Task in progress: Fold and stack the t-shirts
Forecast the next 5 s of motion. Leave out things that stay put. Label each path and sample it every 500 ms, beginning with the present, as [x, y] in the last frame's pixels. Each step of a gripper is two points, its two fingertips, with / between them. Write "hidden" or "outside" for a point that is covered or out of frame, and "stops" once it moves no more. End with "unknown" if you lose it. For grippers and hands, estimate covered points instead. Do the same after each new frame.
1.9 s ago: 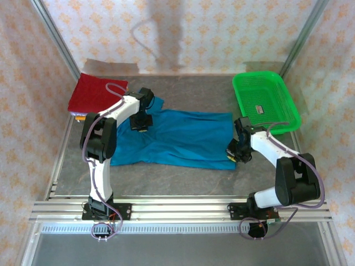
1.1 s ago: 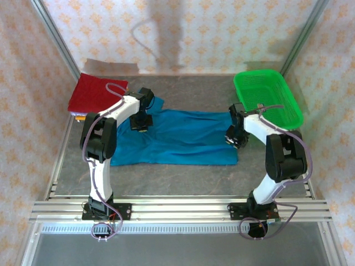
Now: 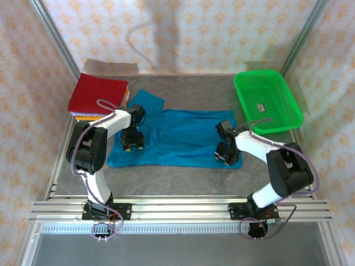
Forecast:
teal t-shirt: [170, 136] [170, 146] stops
robot's left gripper: [130, 150]/[139, 149] [125, 162]/[134, 160] [130, 149]/[141, 145] [152, 140]/[156, 141] [143, 133]/[151, 133] [134, 132]/[139, 131] [135, 130]/[140, 130] [135, 130]/[139, 130] [136, 129]/[136, 129] [133, 129]/[137, 129] [136, 130]/[137, 130]
robot's right gripper: [219, 158]/[226, 162] [229, 170]/[237, 174] [224, 160]/[232, 165] [221, 164]/[228, 169] [222, 167]/[229, 172] stops

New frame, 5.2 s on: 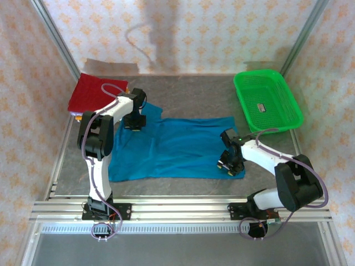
robot's left gripper: [137, 130]/[137, 130] [133, 124]/[133, 124] [135, 128]/[140, 128] [136, 131]/[140, 131] [137, 130]/[137, 130] [136, 128]/[138, 128] [137, 130]/[137, 130] [129, 122]/[129, 122] [123, 127]/[123, 127] [123, 130]/[123, 130] [119, 127]/[130, 126]
robot's right gripper: [222, 167]/[229, 172] [222, 167]/[229, 172] [222, 167]/[229, 172] [222, 167]/[229, 172] [222, 167]/[229, 172] [222, 168]/[229, 172] [222, 167]/[229, 172] [222, 167]/[229, 172] [222, 167]/[229, 172] [221, 167]/[229, 172] [219, 150]/[228, 155]

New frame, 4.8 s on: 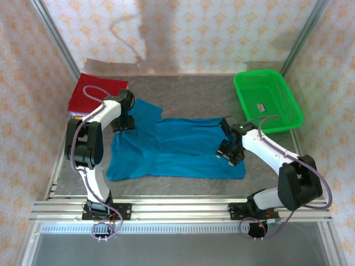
robot's left gripper: [119, 131]/[128, 129] [118, 134]/[127, 132] [117, 159]/[125, 156] [117, 160]/[125, 157] [117, 161]/[124, 159] [117, 162]/[124, 159] [117, 163]/[125, 161] [117, 163]/[124, 161] [117, 158]/[125, 155] [130, 105]/[139, 103] [133, 101]/[140, 101]
robot's right gripper: [221, 157]/[229, 162] [200, 140]/[208, 144] [154, 132]/[160, 133] [151, 139]/[157, 140] [150, 139]/[154, 140] [152, 139]/[152, 139] [158, 138]/[158, 138] [160, 139]/[160, 139] [160, 140]/[166, 141] [190, 114]/[197, 117] [205, 117]/[211, 119]

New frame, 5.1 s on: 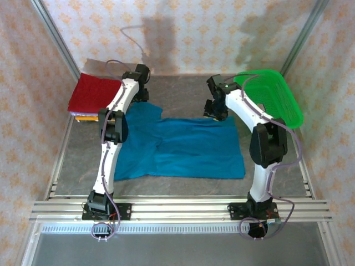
teal t-shirt: [171, 145] [171, 145] [171, 145] [171, 145] [171, 145] [171, 146] [172, 146] [174, 149] [175, 154] [176, 156] [176, 158]
robot's left gripper: [134, 101]/[141, 101] [139, 103]/[139, 103] [138, 93]/[138, 93] [136, 95]/[141, 94] [137, 104]/[144, 104] [140, 104]/[140, 104] [134, 94]/[134, 94] [125, 113]/[125, 113] [126, 146]/[126, 146] [124, 162]/[129, 161] [131, 147]/[140, 145]
robot's right gripper: [208, 116]/[214, 119] [222, 113]/[229, 116] [227, 114]/[233, 115] [228, 118]/[230, 118] [229, 118]/[229, 118] [229, 117]/[229, 117] [231, 114]/[231, 114] [235, 125]/[235, 125] [238, 146]/[238, 146] [236, 151]/[243, 153] [222, 143]/[229, 146]

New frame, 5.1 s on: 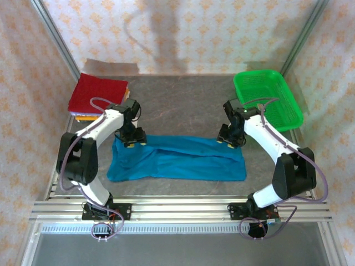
teal t-shirt: [176, 158] [176, 158] [176, 158] [176, 158] [176, 158] [176, 159] [178, 158] [188, 152] [194, 147] [197, 141] [193, 136]
robot's left gripper: [134, 146]/[143, 144] [143, 147]/[145, 147] [145, 153]/[146, 153] [152, 165]/[158, 162] [144, 161]/[149, 160] [141, 169]/[147, 167] [136, 164]/[141, 162] [145, 149]/[151, 147] [167, 119]/[174, 117] [160, 130]/[167, 128] [162, 115]/[168, 113]
robot's right gripper: [221, 142]/[228, 145] [221, 141]/[228, 144] [220, 140]/[228, 144] [220, 141]/[227, 144] [217, 144]/[224, 147] [219, 156]/[226, 159] [215, 147]/[222, 150] [221, 159]/[228, 162] [224, 157]/[232, 160] [215, 157]/[223, 161] [199, 163]/[206, 165]

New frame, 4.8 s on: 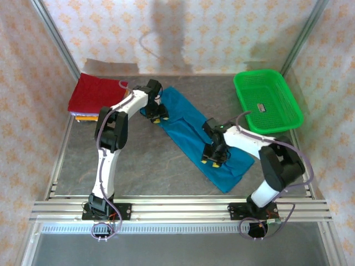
teal t-shirt: [199, 137] [186, 135] [177, 135] [177, 135] [177, 136] [176, 138] [175, 140] [175, 124] [174, 119] [175, 116] [175, 114]
robot's left gripper: [159, 121]/[166, 119] [163, 104]/[170, 103] [147, 107]/[155, 105] [150, 152]/[159, 151] [152, 182]/[161, 180] [160, 182]/[163, 181] [161, 187]/[161, 187] [163, 140]/[163, 140] [157, 122]/[158, 122] [158, 117]/[158, 117] [154, 118]/[160, 112]
robot's right gripper: [206, 162]/[213, 165] [172, 162]/[180, 163] [160, 147]/[169, 149] [201, 175]/[210, 177] [198, 179]/[206, 181] [200, 180]/[204, 181] [198, 189]/[198, 189] [196, 140]/[196, 140] [194, 123]/[194, 123] [192, 111]/[196, 113] [195, 116]/[203, 120]

